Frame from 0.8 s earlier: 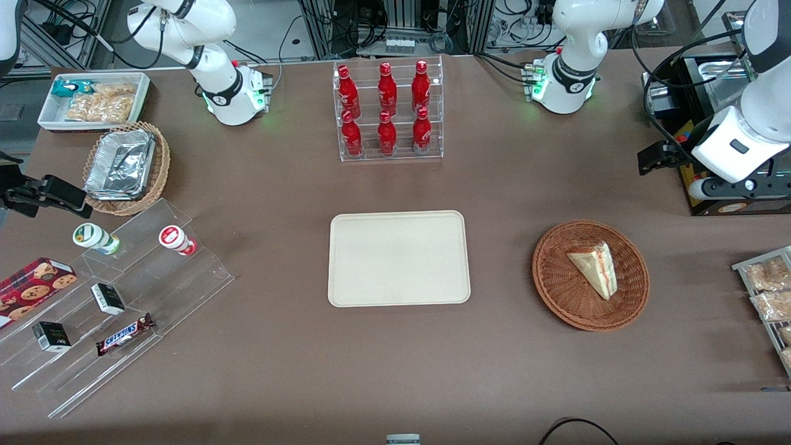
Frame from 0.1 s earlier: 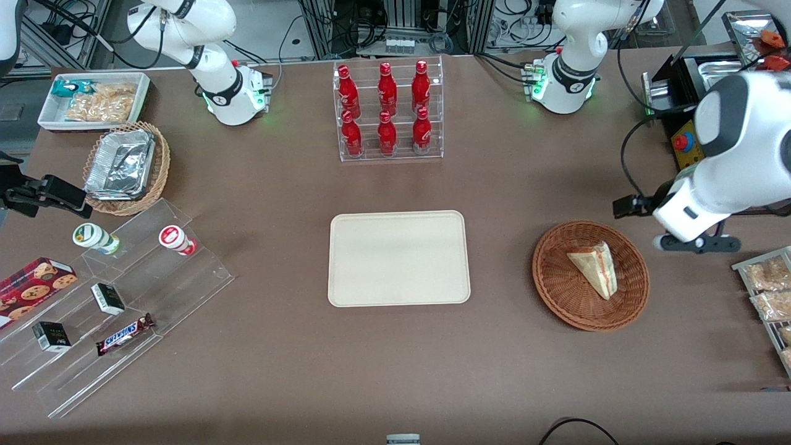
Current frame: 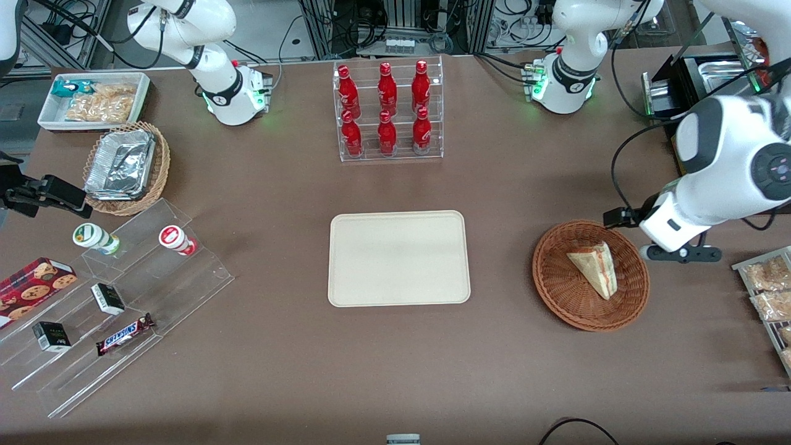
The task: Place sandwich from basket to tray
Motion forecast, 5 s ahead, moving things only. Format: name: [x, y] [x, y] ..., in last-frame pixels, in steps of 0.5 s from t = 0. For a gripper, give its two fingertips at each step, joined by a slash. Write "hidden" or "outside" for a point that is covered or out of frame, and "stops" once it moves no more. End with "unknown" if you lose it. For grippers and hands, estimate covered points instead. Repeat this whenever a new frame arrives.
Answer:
wrapped triangular sandwich: [596, 268] [596, 268] [596, 268] [596, 268] [565, 267] [530, 265] [467, 260] [428, 262] [404, 260] stops
gripper: [608, 226]/[648, 227] [598, 244]/[633, 238] [591, 265]/[618, 248] [588, 265]/[606, 251] [592, 257]/[598, 254] [559, 254]/[565, 254] [471, 244]/[476, 244] [427, 247]/[432, 246] [400, 243]/[405, 242] [385, 255]/[412, 250] [431, 258]/[467, 245]

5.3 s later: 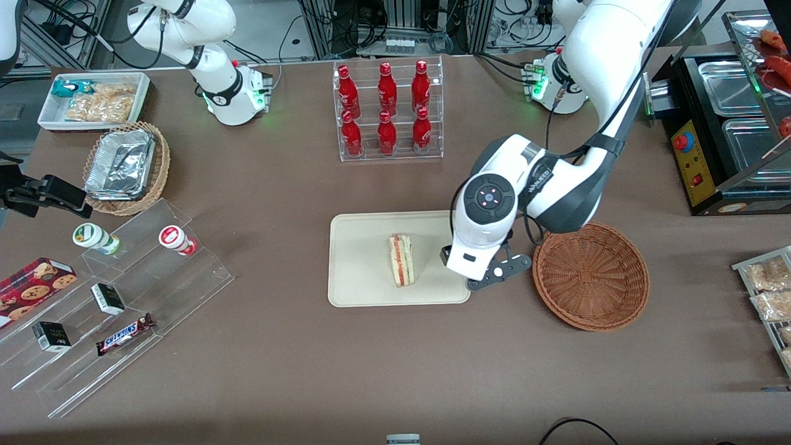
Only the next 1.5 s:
gripper: [455, 259]/[491, 244] [502, 253]/[539, 240] [567, 229]/[608, 220] [635, 189]/[684, 186]

